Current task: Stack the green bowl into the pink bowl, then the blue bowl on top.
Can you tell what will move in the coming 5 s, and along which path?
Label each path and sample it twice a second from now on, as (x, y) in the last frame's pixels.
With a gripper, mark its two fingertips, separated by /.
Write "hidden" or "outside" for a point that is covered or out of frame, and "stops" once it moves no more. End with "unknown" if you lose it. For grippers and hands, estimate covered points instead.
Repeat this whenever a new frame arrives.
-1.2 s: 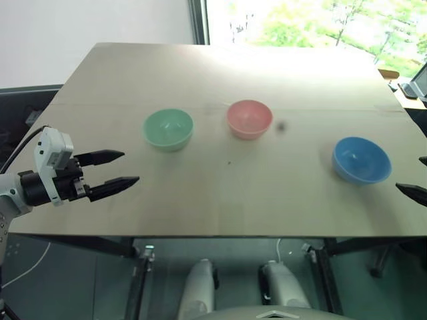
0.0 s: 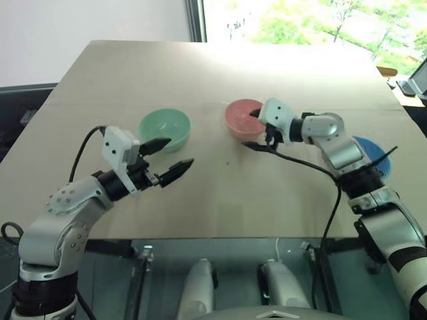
pink bowl: (247, 119) (245, 119) (244, 119) (243, 119) (243, 119) (241, 118) (247, 129) (252, 140) (255, 142) (259, 142) (259, 142)
green bowl: (165, 129) (163, 130) (162, 130) (161, 131) (161, 131) (161, 131) (163, 130) (164, 129) (167, 129) (196, 121) (240, 118)
left gripper: (171, 139)/(194, 159) (169, 146)/(194, 166) (163, 136)/(189, 155) (159, 129)/(186, 146) (162, 136)/(188, 159) (161, 137)/(187, 161) (159, 134)/(177, 156) (158, 131)/(167, 152) (167, 136)/(174, 152) (200, 138)/(204, 143) (235, 138)/(237, 143)
right gripper: (250, 114)/(242, 143) (237, 120)/(233, 149) (238, 121)/(235, 150) (238, 120)/(235, 147) (236, 126)/(233, 143) (235, 134)/(233, 139) (242, 128)/(235, 145) (249, 121)/(236, 151) (252, 114)/(237, 147) (272, 117)/(256, 148) (315, 135)/(293, 164)

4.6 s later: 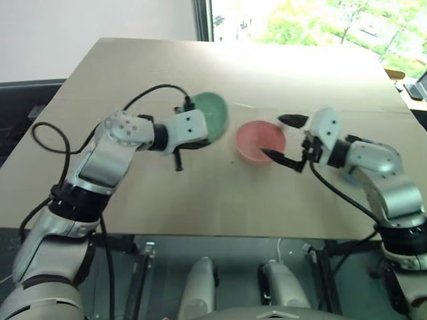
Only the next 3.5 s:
green bowl: (204, 119) (250, 118) (261, 131) (257, 139) stops
blue bowl: (366, 163) (363, 161) (361, 160) (360, 159) (362, 152) (306, 124) (260, 124) (257, 134)
left gripper: (207, 138)/(211, 142) (241, 138)/(244, 143) (258, 125)/(256, 142) (241, 124)/(241, 150) (225, 126)/(229, 152) (212, 126)/(219, 150) (199, 130)/(210, 152) (194, 132)/(207, 153)
right gripper: (277, 118)/(260, 149) (325, 139)/(301, 168) (350, 149)/(323, 174) (355, 159)/(335, 177) (351, 161)/(342, 169) (296, 139)/(291, 145) (252, 133)/(249, 148) (248, 128)/(243, 159)

